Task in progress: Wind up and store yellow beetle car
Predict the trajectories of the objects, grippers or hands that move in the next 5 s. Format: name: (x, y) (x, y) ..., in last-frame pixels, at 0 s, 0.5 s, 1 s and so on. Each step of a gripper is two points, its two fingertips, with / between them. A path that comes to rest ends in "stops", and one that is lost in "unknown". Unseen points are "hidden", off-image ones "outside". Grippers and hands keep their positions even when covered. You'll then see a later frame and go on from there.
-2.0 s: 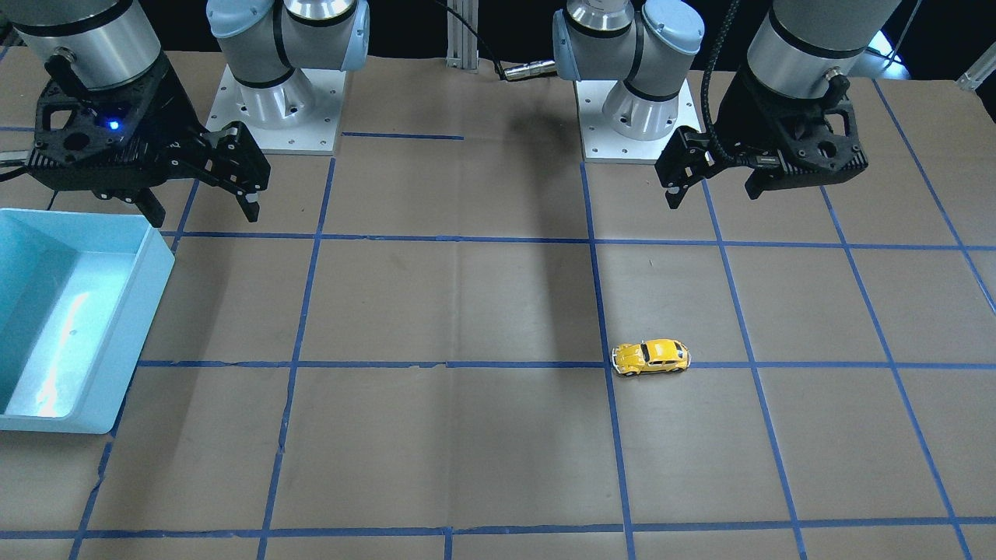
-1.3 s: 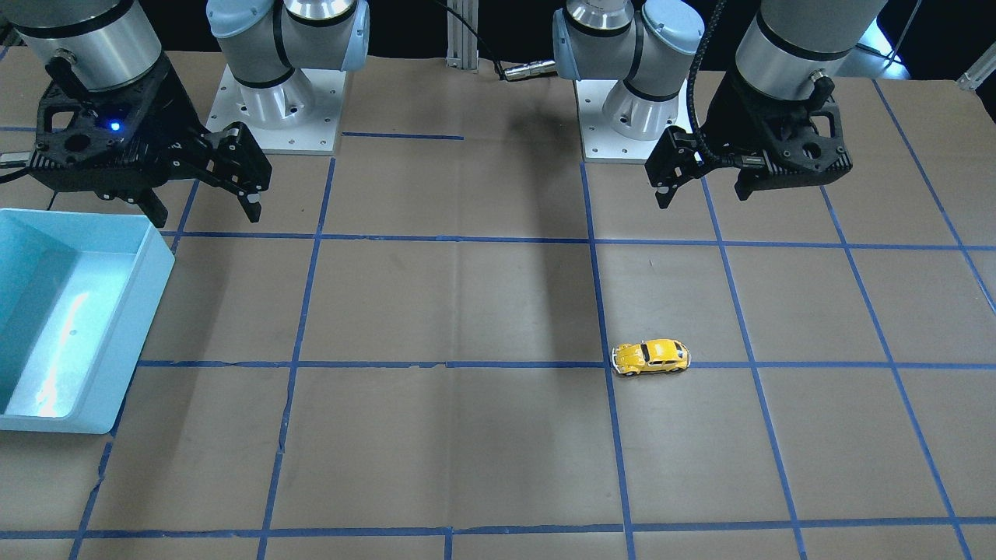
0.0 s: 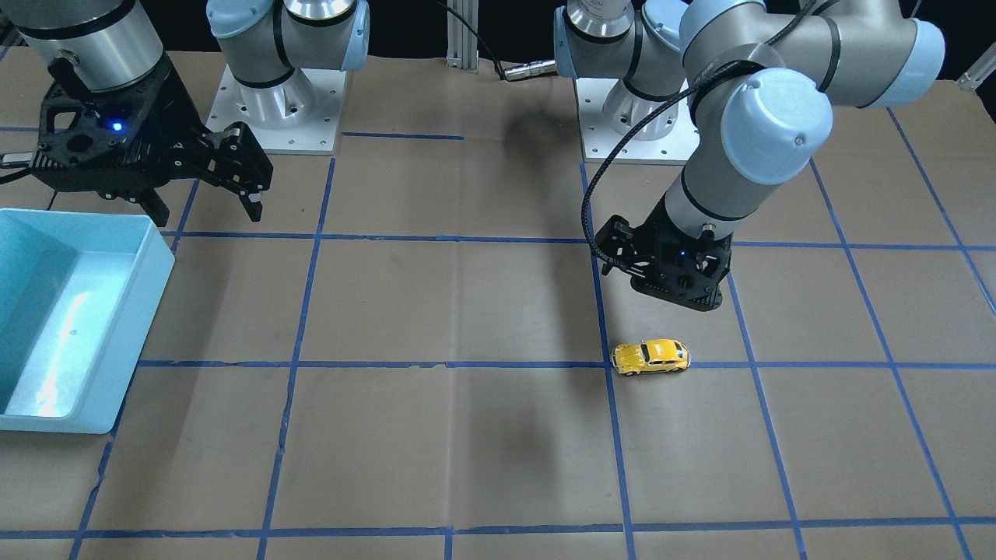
yellow beetle toy car: (650, 358) (650, 358) (650, 358) (650, 358) (650, 358) (650, 358) (647, 357) (642, 357) (637, 356) stops
robot's left gripper: (670, 288)/(607, 269) (644, 313)/(596, 276) (639, 332)/(613, 283) (651, 359)/(641, 308) (657, 369)/(646, 321) (663, 373)/(649, 325) (659, 375)/(647, 333) (654, 365)/(647, 340) (636, 364)/(630, 339) stops

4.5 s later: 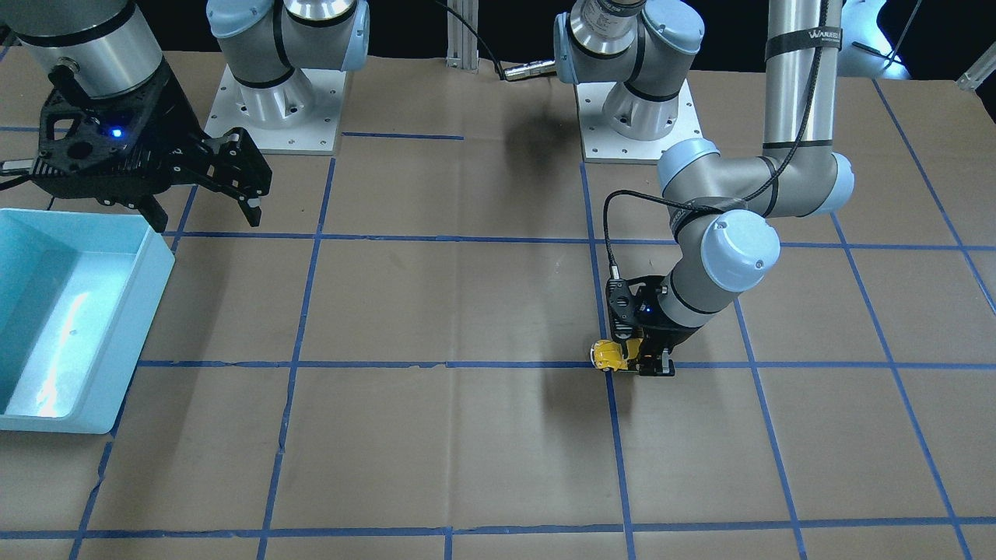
yellow beetle toy car: (629, 356) (632, 357) (636, 357) (640, 357) (649, 357) (662, 358) (674, 359) (680, 359) (686, 358) (692, 358) (700, 357)
robot's left gripper: (632, 365)/(628, 340) (635, 367)/(631, 342) (639, 367)/(635, 342) (643, 365)/(639, 340) (651, 367)/(647, 342) (666, 367)/(661, 342) (679, 368)/(673, 344) (686, 367)/(681, 343) (695, 367)/(689, 342) (698, 366)/(693, 341) (704, 365)/(699, 341)

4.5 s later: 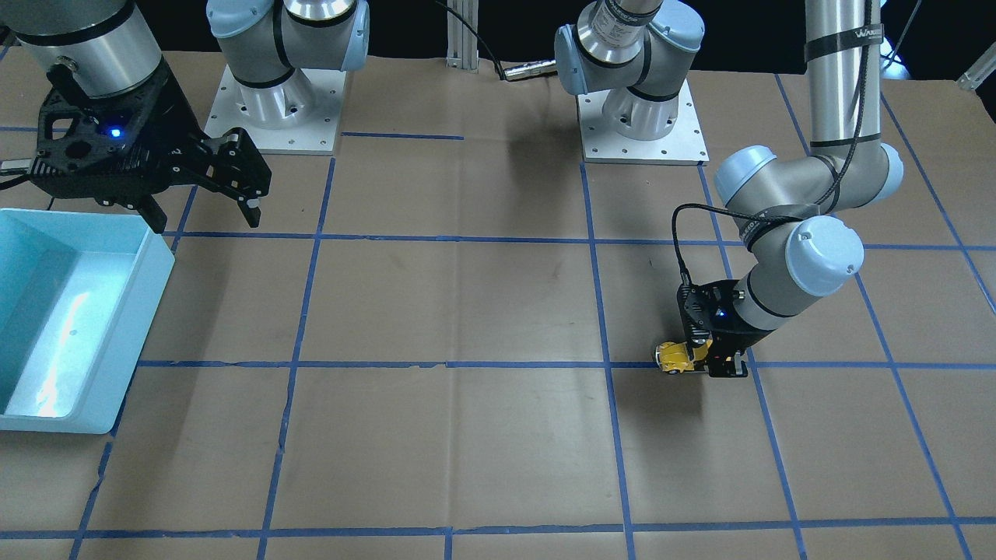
yellow beetle toy car: (693, 358) (700, 357) (708, 357) (714, 356) (718, 355) (721, 352) (725, 350) (730, 348) stops
robot's left gripper: (698, 366)/(693, 341) (704, 365)/(699, 341) (714, 365)/(708, 340) (717, 364)/(712, 340) (721, 363)/(715, 339) (721, 359)/(716, 335) (728, 358)/(723, 334) (732, 358)/(727, 333) (737, 357)/(731, 332) stops
robot's right gripper: (252, 221)/(166, 226) (251, 221)/(165, 226) (251, 221)/(164, 226) (250, 221)/(164, 226) (250, 221)/(163, 226) (252, 220)/(166, 225) (266, 219)/(180, 220) (283, 220)/(200, 219) stops

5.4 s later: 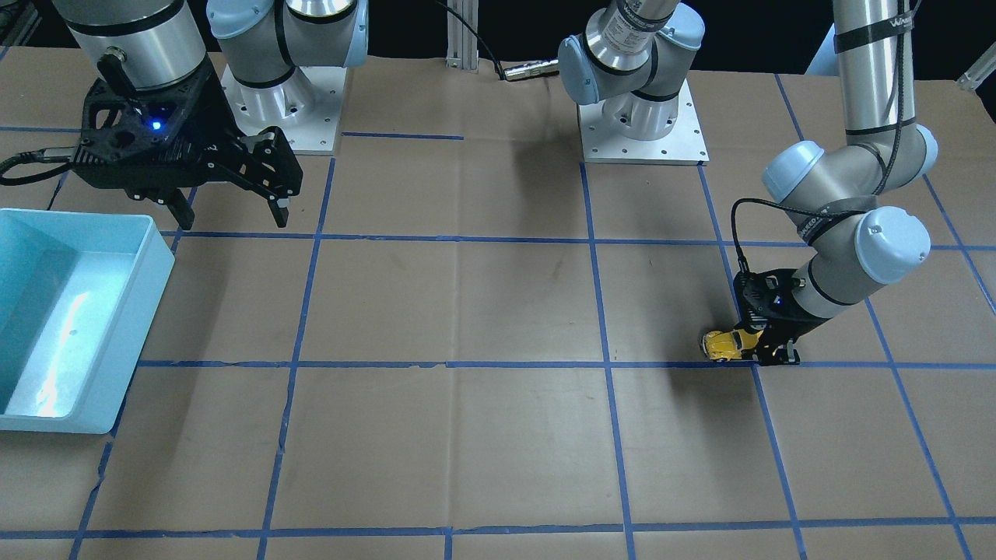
yellow beetle toy car: (739, 345) (651, 348) (564, 350) (476, 353) (353, 358) (263, 363) (180, 367) stops
robot's left gripper: (744, 355)/(737, 331) (752, 365)/(740, 316) (754, 366)/(741, 317) (757, 367)/(744, 318) (765, 357)/(745, 306) (762, 338)/(729, 284) (765, 318)/(718, 264) (766, 288)/(709, 236) (716, 240)/(654, 195) (716, 199)/(643, 168) (723, 171)/(645, 158)
robot's right gripper: (280, 220)/(194, 223) (271, 222)/(183, 222) (271, 222)/(183, 223) (273, 223)/(186, 224) (272, 223)/(185, 224) (273, 223)/(186, 224) (277, 200)/(192, 204) (280, 213)/(195, 217) (282, 215)/(199, 225) (284, 227)/(211, 258) (238, 242)/(178, 285)

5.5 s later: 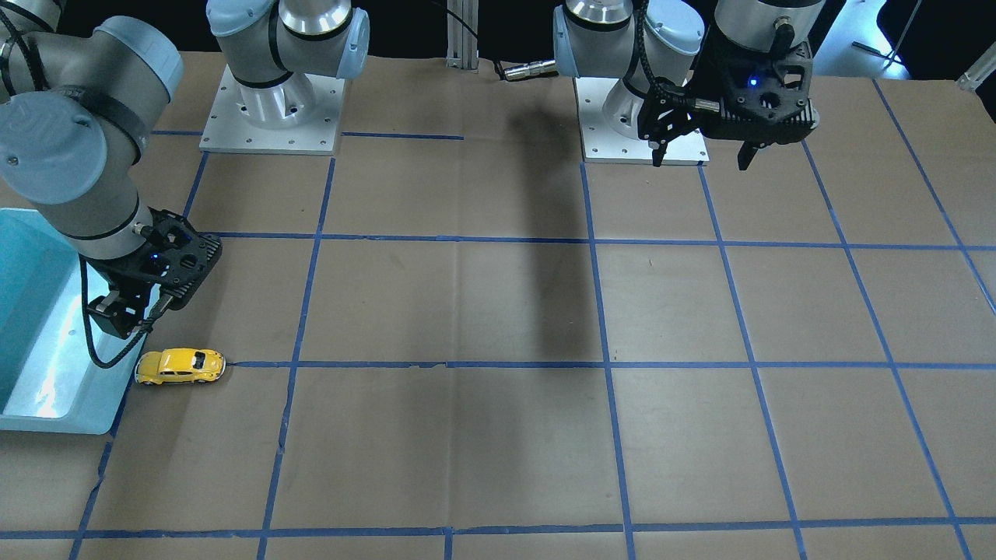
yellow beetle toy car: (180, 367) (180, 367) (180, 367) (180, 367) (179, 368) (165, 373) (138, 382) (99, 364) (49, 322) (36, 306) (53, 312)
robot's left gripper: (736, 166)/(658, 162) (719, 159)/(644, 156) (731, 174)/(656, 173) (731, 177)/(656, 175) (729, 178)/(654, 177) (726, 177)/(652, 175) (725, 175)/(652, 174) (725, 169)/(651, 168) (716, 169)/(642, 167) (737, 174)/(662, 173) (737, 179)/(663, 178)
robot's right gripper: (189, 271)/(148, 325) (174, 322)/(153, 380) (178, 341)/(168, 396) (183, 332)/(171, 385) (184, 342)/(172, 387) (177, 357)/(168, 383) (162, 367)/(146, 394) (89, 348)/(62, 379) (31, 293)/outside (61, 307)/(29, 311) (68, 309)/(39, 308)

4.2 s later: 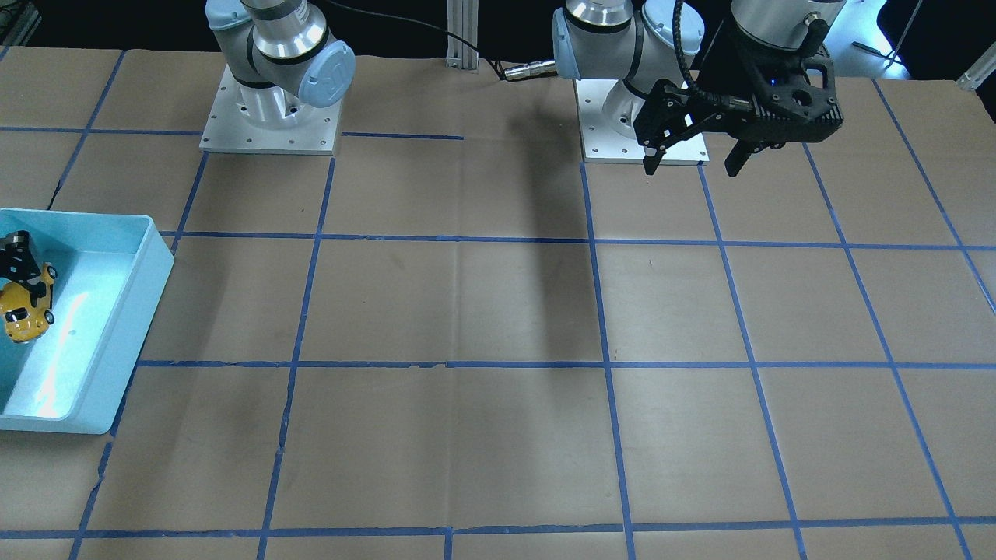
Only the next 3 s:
yellow beetle toy car: (26, 303) (44, 309) (61, 314) (66, 318) stops
robot's left gripper: (725, 172)/(651, 170) (740, 175)/(665, 175) (735, 180)/(662, 180) (736, 179)/(663, 178) (735, 181)/(660, 180) (723, 209)/(652, 209) (722, 216)/(651, 216)
robot's right gripper: (39, 294)/(5, 304) (68, 310)/(37, 312) (70, 310)/(40, 309) (46, 313)/outside (11, 277)/outside (111, 227)/(19, 227) (263, 208)/(176, 214)

